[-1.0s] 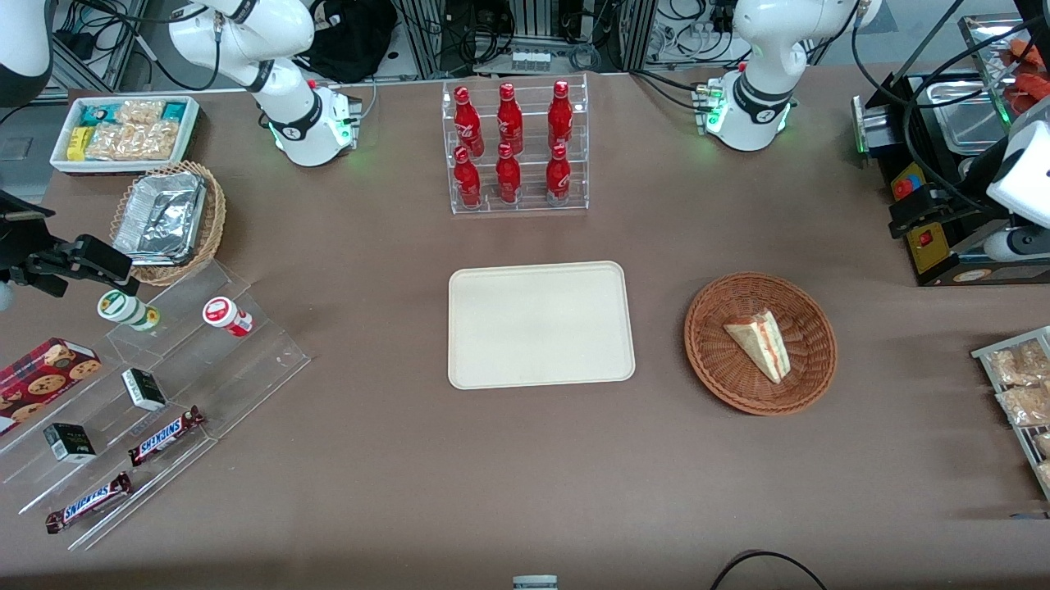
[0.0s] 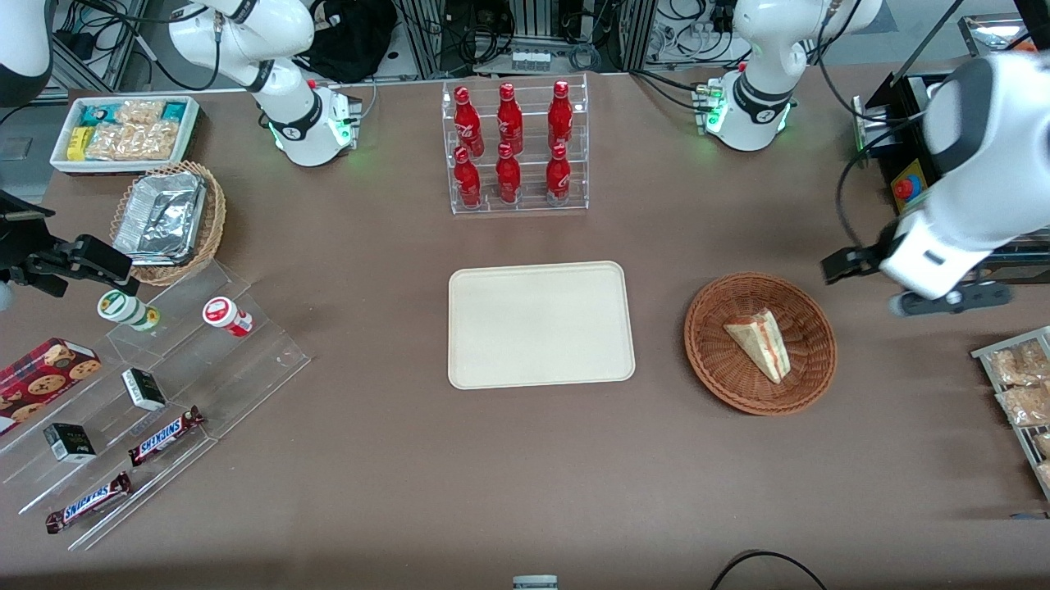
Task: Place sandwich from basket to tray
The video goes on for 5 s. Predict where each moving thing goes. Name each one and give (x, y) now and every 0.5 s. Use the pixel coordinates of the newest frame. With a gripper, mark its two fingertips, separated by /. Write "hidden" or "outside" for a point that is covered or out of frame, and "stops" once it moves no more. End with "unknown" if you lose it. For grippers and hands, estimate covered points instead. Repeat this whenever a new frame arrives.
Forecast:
triangular sandwich: (760, 344) (760, 344) (760, 344) (760, 344) (760, 346) (765, 339) (712, 333) (616, 324) (557, 321) (536, 318) (535, 316)
gripper: (830, 279)/(888, 271) (780, 311)/(822, 289) (755, 330)/(794, 308) (744, 331)/(782, 310) (746, 335)/(768, 323) (765, 328)/(771, 324) (711, 309)/(718, 306) (607, 293)/(614, 292) (548, 296)/(555, 296) (534, 294)/(540, 295) (529, 295)/(547, 296)

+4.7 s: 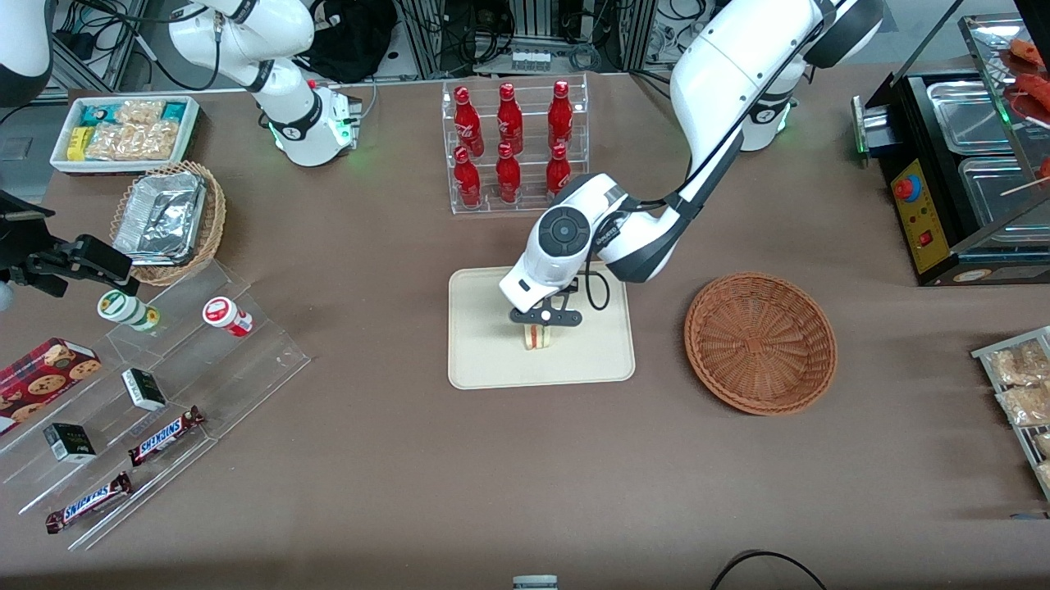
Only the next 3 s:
gripper: (533, 295)/(543, 295) (521, 296)/(553, 298) (566, 285)/(617, 279) (713, 252)/(774, 238) (821, 207)/(889, 196) (865, 197)/(934, 191) (880, 196)/(948, 191)

